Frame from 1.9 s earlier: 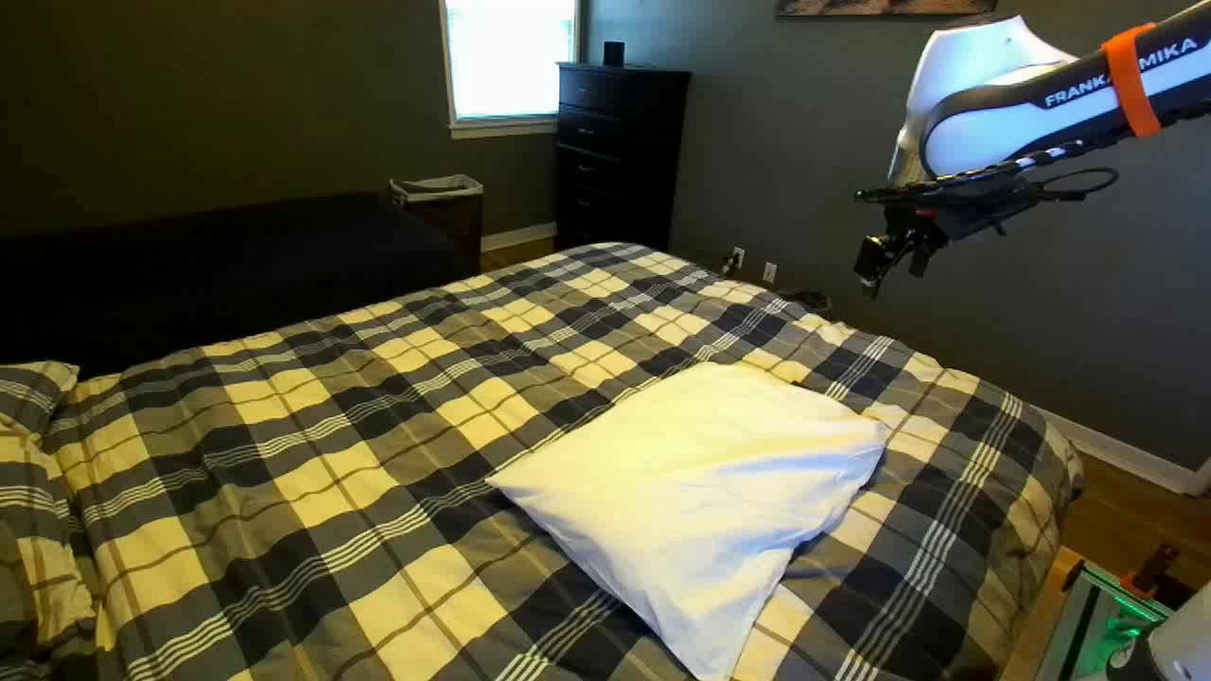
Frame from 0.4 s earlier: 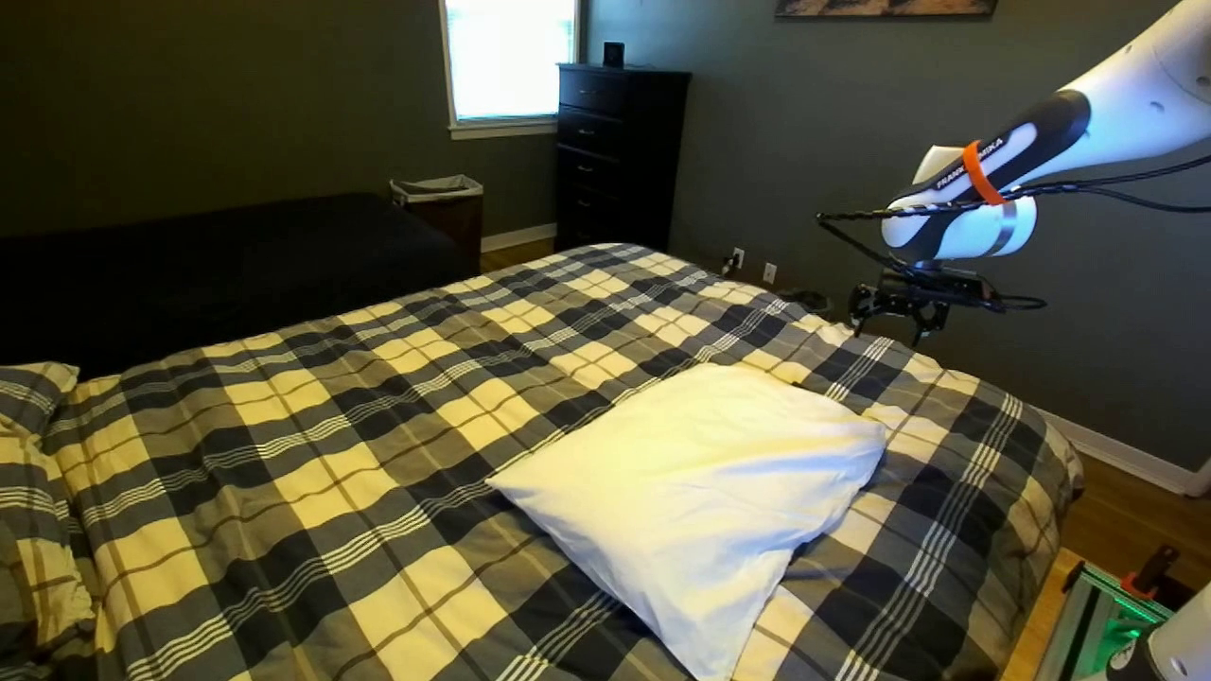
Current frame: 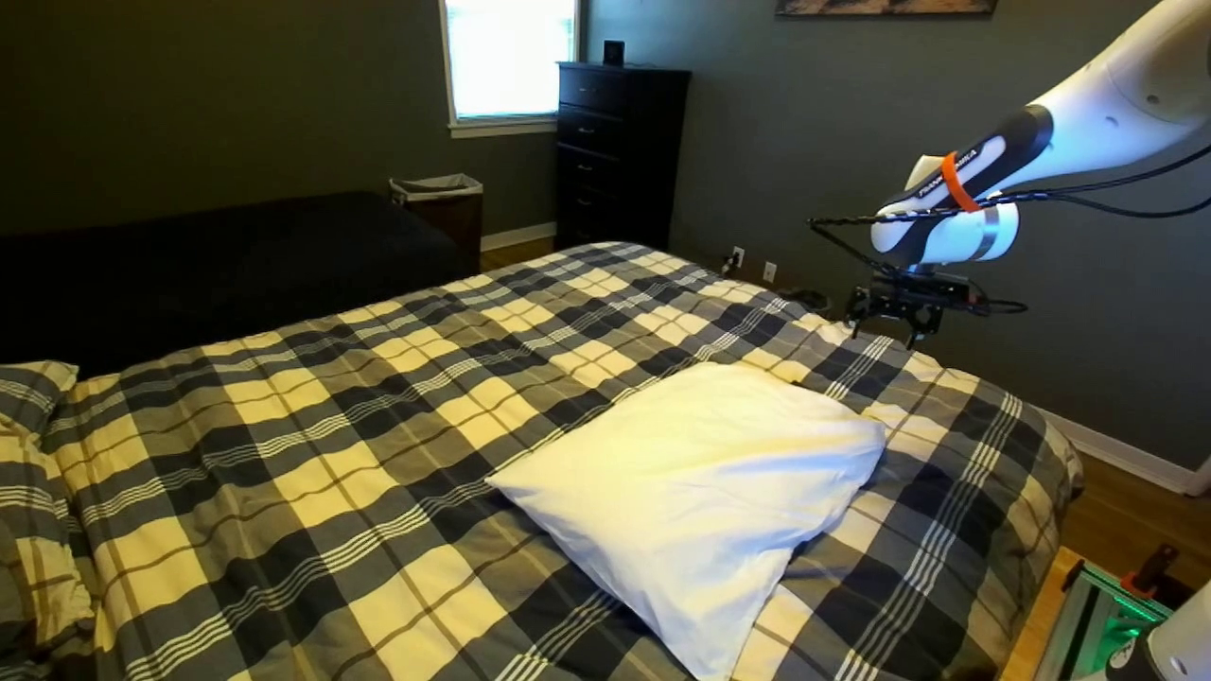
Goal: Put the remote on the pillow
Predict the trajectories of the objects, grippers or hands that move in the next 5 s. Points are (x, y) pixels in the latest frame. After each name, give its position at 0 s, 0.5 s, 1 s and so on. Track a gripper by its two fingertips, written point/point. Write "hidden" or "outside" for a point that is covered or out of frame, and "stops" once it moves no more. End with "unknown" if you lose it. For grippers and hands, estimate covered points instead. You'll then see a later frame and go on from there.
gripper: (908, 347)/(857, 338) (894, 352)/(846, 340) (865, 362)/(822, 349) (846, 372)/(806, 359) (828, 385)/(790, 371) (824, 391)/(788, 376) (826, 399)/(790, 385) (816, 398)/(790, 387) (811, 400)/(783, 388) (805, 397)/(784, 388) (818, 374)/(797, 365)

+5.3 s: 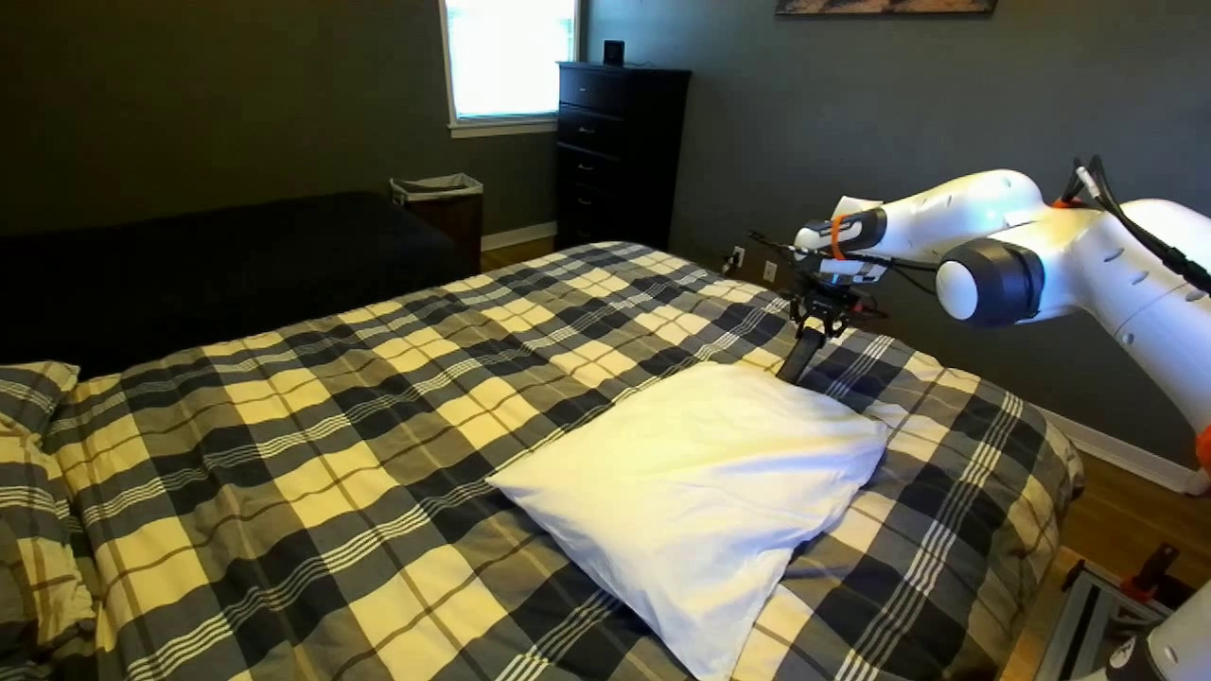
black remote control: (797, 363) (791, 349) (791, 352) (787, 365) (787, 365) (787, 365) (787, 365) (786, 367) (783, 372) stops
gripper: (823, 348)/(802, 339) (815, 327)/(793, 319) (810, 322)/(788, 314) (819, 320)/(791, 311) (828, 341)/(790, 332) (822, 360)/(785, 352) (820, 368)/(784, 360) (806, 365)/(779, 358) (805, 367)/(771, 358) (804, 372)/(769, 363) (804, 378)/(770, 371)

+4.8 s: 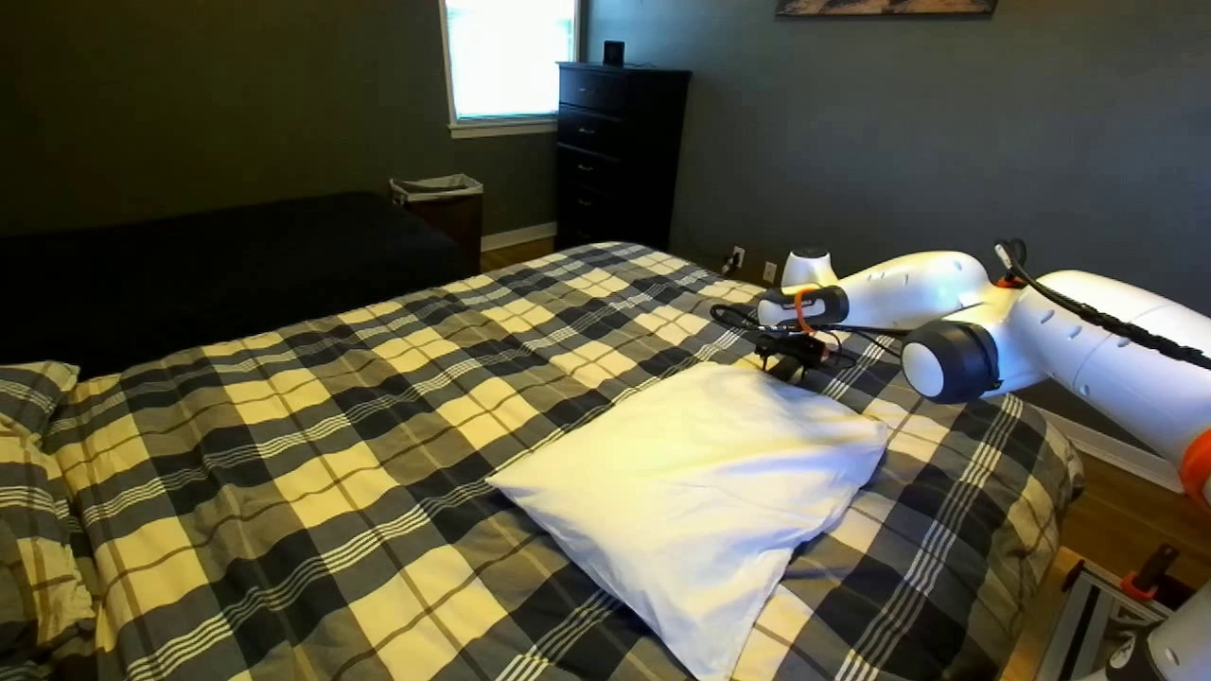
black remote control: (778, 378) (778, 378) (778, 378) (773, 374) (767, 368) (758, 362) (739, 354) (723, 352) (732, 353) (755, 358) (778, 371)
gripper: (804, 376)/(769, 368) (802, 380)/(772, 373) (796, 380)/(774, 375) (792, 374)/(770, 369) (781, 366)/(758, 362) (775, 358)/(752, 355) (747, 342)/(723, 341) (737, 350)/(711, 351) (749, 349)/(723, 352) (777, 350)/(749, 354) (805, 354)/(776, 359)

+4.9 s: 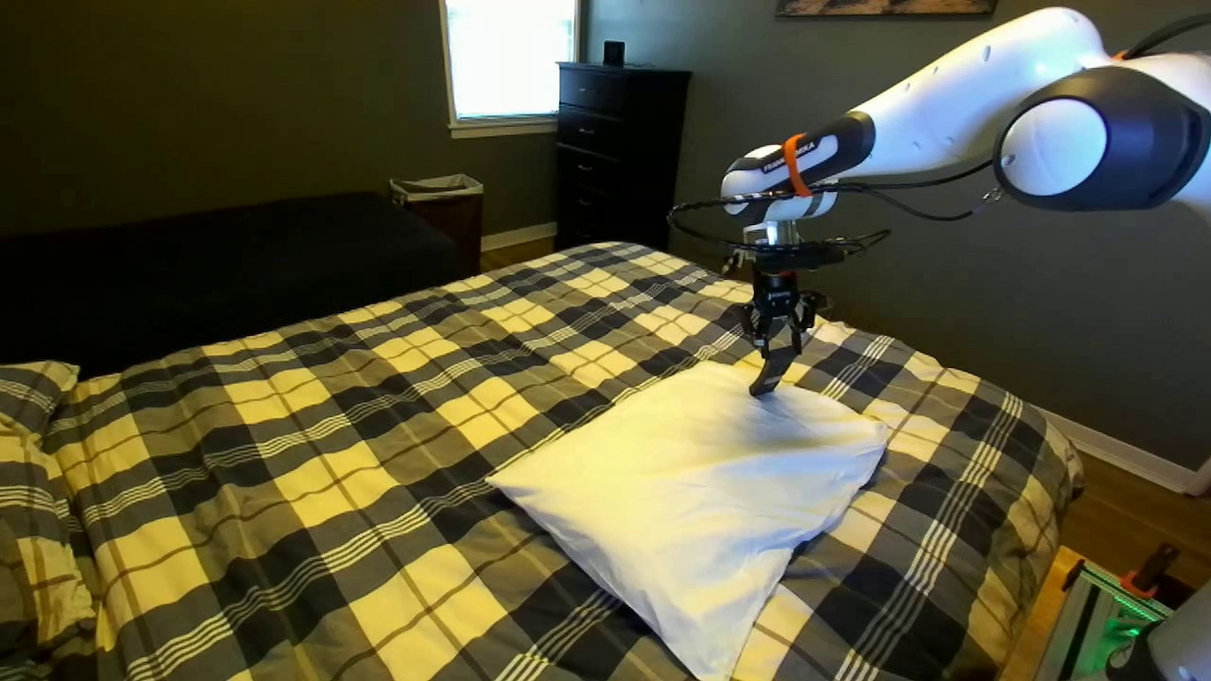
black remote control: (774, 369) (788, 376) (795, 378) (800, 376) (791, 373) (782, 370) (773, 367) (769, 372) (749, 383) stops
gripper: (799, 354)/(771, 359) (815, 353)/(786, 358) (821, 352)/(792, 357) (824, 350)/(796, 355) (821, 347)/(795, 353) (799, 335)/(774, 342) (781, 329)/(757, 335) (774, 332)/(751, 339) (774, 331)/(739, 342) (773, 323)/(737, 334) (782, 303)/(746, 311)

